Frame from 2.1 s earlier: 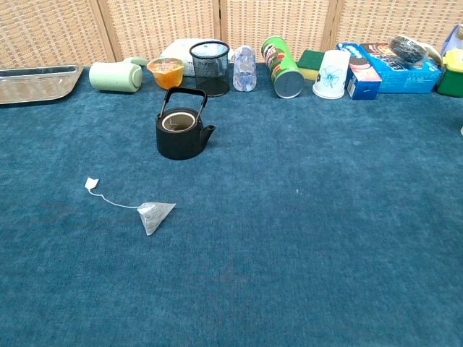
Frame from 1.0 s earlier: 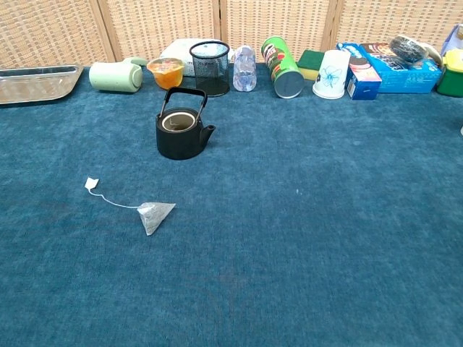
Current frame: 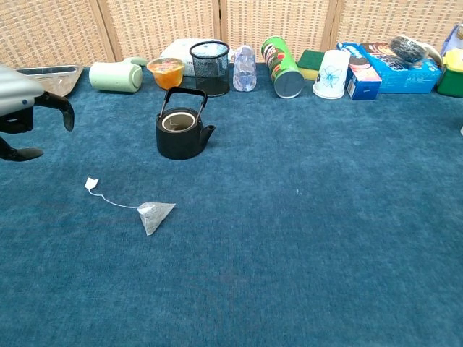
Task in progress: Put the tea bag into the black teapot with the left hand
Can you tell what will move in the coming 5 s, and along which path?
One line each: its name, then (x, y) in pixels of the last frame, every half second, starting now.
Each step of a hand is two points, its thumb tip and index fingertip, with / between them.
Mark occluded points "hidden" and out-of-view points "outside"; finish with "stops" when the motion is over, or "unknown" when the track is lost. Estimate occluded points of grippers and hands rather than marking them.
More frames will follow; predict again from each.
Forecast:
white pyramid tea bag: (153, 215) (153, 215) (153, 215) (153, 215) (153, 215) (153, 215) (153, 215) (153, 215) (153, 215) (153, 215) (129, 152)
silver and black robot hand: (42, 153)/(70, 129) (60, 160)/(68, 149) (68, 174)/(77, 163) (79, 183)/(87, 174) (89, 185)/(94, 178) (98, 187)/(101, 178) (98, 187)/(96, 180) (99, 184)/(97, 178) (103, 181)/(101, 176) (98, 160)/(96, 155) (96, 88)/(95, 82)

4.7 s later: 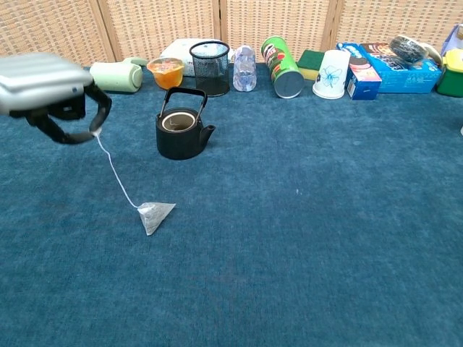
white pyramid tea bag: (153, 215) (113, 111) (150, 138) (179, 109) (157, 103) (176, 131) (163, 123) (160, 119) (175, 116) (183, 114) (182, 113)
silver and black robot hand: (95, 134)/(93, 130) (98, 56)/(95, 50) (113, 15)/(110, 9) (137, 10)/(135, 4) (145, 19)/(143, 13) (146, 38)/(144, 32) (149, 30)/(147, 24) (153, 25)/(150, 19) (156, 24)/(154, 19) (150, 29)/(148, 24) (140, 32)/(138, 27)

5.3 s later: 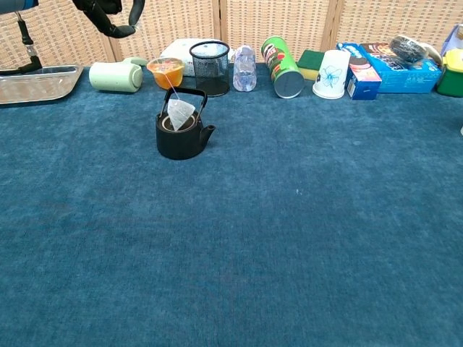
white pyramid tea bag: (179, 113) (180, 113) (184, 114) (184, 114) (184, 114) (184, 114) (184, 114) (183, 116) (178, 122) stops
silver and black robot hand: (135, 30)/(132, 25) (132, 32)/(131, 25) (121, 47)/(127, 31) (97, 64)/(121, 26) (91, 103)/(123, 66) (120, 120)/(155, 92) (147, 118)/(178, 102) (152, 124)/(181, 108) (140, 125)/(168, 109) (135, 114)/(165, 97) (148, 134)/(176, 119)

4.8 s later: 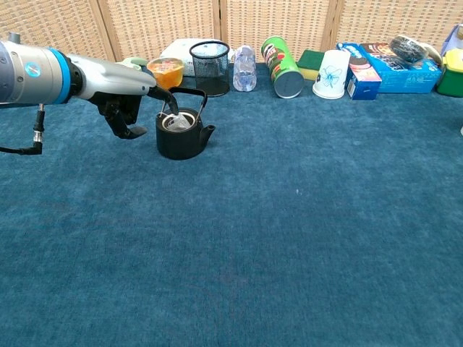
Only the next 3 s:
silver and black robot hand: (146, 130)/(176, 114) (150, 140)/(177, 126) (141, 130)/(168, 116) (122, 106)/(154, 85) outside outside outside

